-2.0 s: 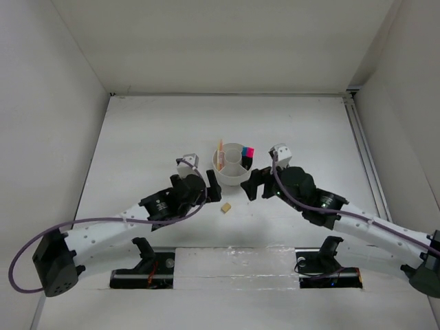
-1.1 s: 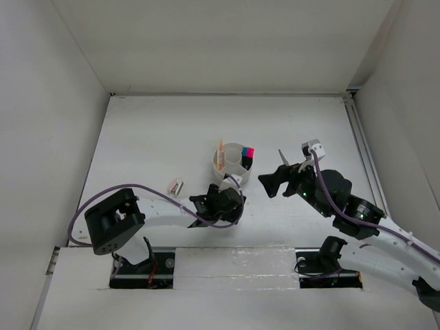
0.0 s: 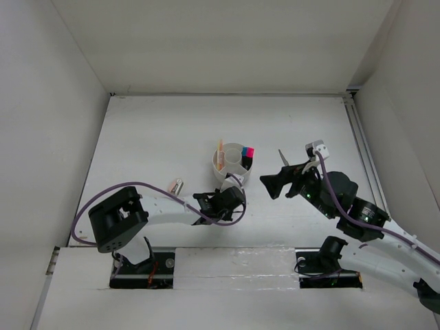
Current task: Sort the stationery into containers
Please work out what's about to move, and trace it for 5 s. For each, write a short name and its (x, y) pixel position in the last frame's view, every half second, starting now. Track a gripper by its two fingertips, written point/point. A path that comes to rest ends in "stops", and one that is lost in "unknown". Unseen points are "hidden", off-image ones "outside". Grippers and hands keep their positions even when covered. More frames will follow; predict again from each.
small yellow eraser: hidden (233, 188) (226, 183) (223, 182) hidden hidden (228, 166) (238, 138) (235, 137) (234, 139) hidden
robot's left gripper: (227, 209)/(229, 210) (233, 200)/(235, 201) (222, 182)/(224, 183) (222, 183)/(224, 185) (224, 185)/(226, 187) (222, 184)/(224, 185) (213, 180)/(234, 193) (207, 182)/(231, 191) (179, 184)/(206, 180) stops
robot's right gripper: (261, 175)/(282, 167) (264, 164)/(283, 160) (237, 178)/(247, 171) (225, 179)/(234, 174) (219, 182)/(225, 178) (221, 180)/(222, 180) (219, 168)/(220, 167) (234, 133)/(235, 132) (235, 133)/(236, 132) (233, 137)/(233, 136) (230, 146)/(230, 144)

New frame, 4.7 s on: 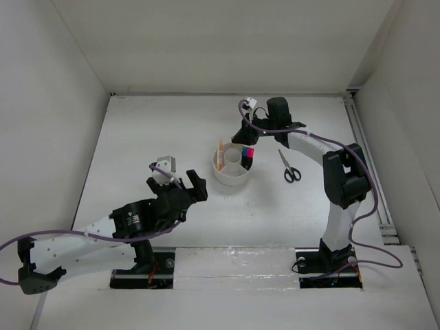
robot's left gripper: (177, 184)/(204, 180) (178, 184)/(205, 180) (179, 184)/(206, 180) (183, 186)/(210, 182) (165, 185)/(189, 175) (167, 188)/(191, 181) (164, 185)/(187, 178) (170, 188)/(192, 183) (177, 188)/(191, 184) (183, 190)/(190, 188) (197, 190)/(203, 190)
robot's right gripper: (232, 141)/(233, 139) (230, 147)/(231, 145) (230, 145)/(233, 137) (236, 133)/(251, 120) (233, 151)/(250, 138) (222, 172)/(236, 156) (225, 173)/(238, 156) (226, 174)/(239, 156) (226, 174)/(239, 156) (224, 175)/(237, 158) (229, 165)/(243, 151)

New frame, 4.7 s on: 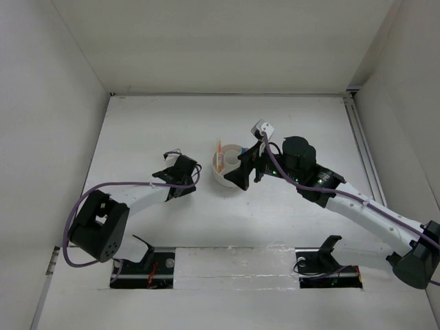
pink and white mini stapler: hidden hidden hidden (216, 179) (215, 179) (216, 177) (221, 169) (225, 164) (229, 167) (231, 169) (232, 172)
robot's left gripper: (184, 190)/(190, 188) (213, 183)/(220, 184) (214, 181)/(221, 183) (214, 179)/(221, 182) (216, 180)/(222, 183) (212, 178)/(221, 183) (206, 180)/(231, 193) (178, 183)/(206, 183) (170, 185)/(197, 184) (174, 185)/(201, 185) (176, 185)/(203, 185)
robot's right gripper: (224, 175)/(237, 158) (231, 162)/(245, 150) (230, 160)/(245, 151) (217, 169)/(231, 162) (213, 177)/(222, 171) (214, 175)/(218, 172) (214, 166)/(218, 162) (226, 162)/(229, 156) (227, 168)/(230, 163) (230, 167)/(233, 162) (230, 169)/(234, 163)

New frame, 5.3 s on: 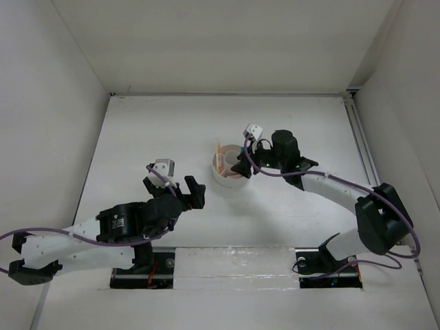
black-handled scissors: hidden (289, 168) (289, 168) (289, 168) (290, 168) (289, 169) (278, 162) (267, 154) (256, 153) (250, 154) (248, 154)
robot's left gripper: (177, 185)/(205, 186) (187, 188)/(215, 189) (211, 184)/(238, 187) (213, 184)/(239, 188) (214, 182)/(241, 187) (215, 182)/(242, 187) (221, 177)/(248, 182) (230, 155)/(256, 161) (233, 144)/(256, 152) (237, 145)/(255, 152) (242, 147)/(255, 152)
robot's right gripper: (231, 168)/(237, 158) (268, 135)/(288, 134) (297, 160)/(311, 166) (301, 173)/(313, 178) (299, 178)/(307, 181) (301, 178)/(301, 178) (298, 165)/(298, 165) (280, 161)/(280, 161) (262, 167)/(262, 167) (259, 165)/(259, 165) (257, 165)/(257, 165)

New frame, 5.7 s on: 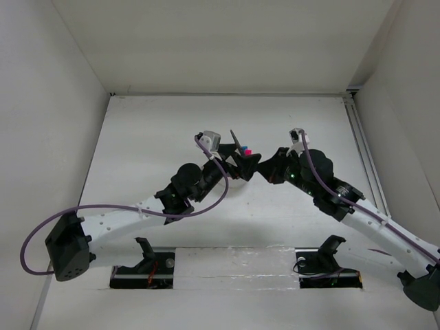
black-handled scissors: (244, 155) (249, 156) (253, 157) (249, 154) (245, 151) (249, 157) (256, 166) (257, 166) (253, 167) (247, 173) (242, 177)
robot's left gripper: (237, 144)/(260, 154) (217, 143)/(243, 152) (202, 137)/(231, 136) (209, 137)/(238, 139) (219, 140)/(246, 145) (196, 137)/(226, 139) (203, 145)/(226, 164) (215, 158)/(231, 178) (220, 160)/(231, 178) (235, 174)/(236, 188) (238, 180)/(233, 192)
robot's right gripper: (255, 165)/(255, 165) (260, 163)/(260, 163) (270, 165)/(270, 165) (269, 161)/(269, 161) (258, 157)/(258, 157) (269, 161)/(269, 161) (277, 168)/(277, 168) (280, 164)/(280, 164) (274, 167)/(274, 167) (268, 170)/(268, 170) (263, 179)/(263, 179)

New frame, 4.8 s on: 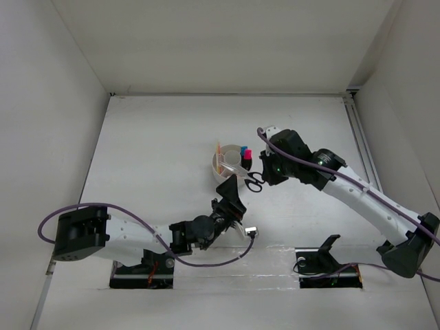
black-handled scissors: (244, 177) (241, 177) (238, 177) (236, 181) (235, 187) (236, 189) (238, 187) (233, 163) (221, 123) (213, 119) (219, 128)
robot's left gripper: (236, 176)/(234, 189) (241, 179)/(235, 192) (242, 175)/(238, 188) (242, 176)/(238, 186) (240, 178)/(238, 183) (240, 182)/(239, 183) (243, 179)/(243, 181) (237, 163)/(237, 165) (216, 119)/(218, 120) (220, 106)/(222, 106) (230, 125)/(232, 126)
robot's right gripper: (264, 177)/(264, 177) (263, 173)/(263, 173) (258, 175)/(258, 175) (254, 183)/(254, 183) (255, 187)/(255, 187) (257, 189)/(257, 189) (253, 188)/(263, 182) (260, 176)/(279, 168) (274, 167)/(295, 161) (274, 172)/(295, 166) (273, 178)/(295, 170)

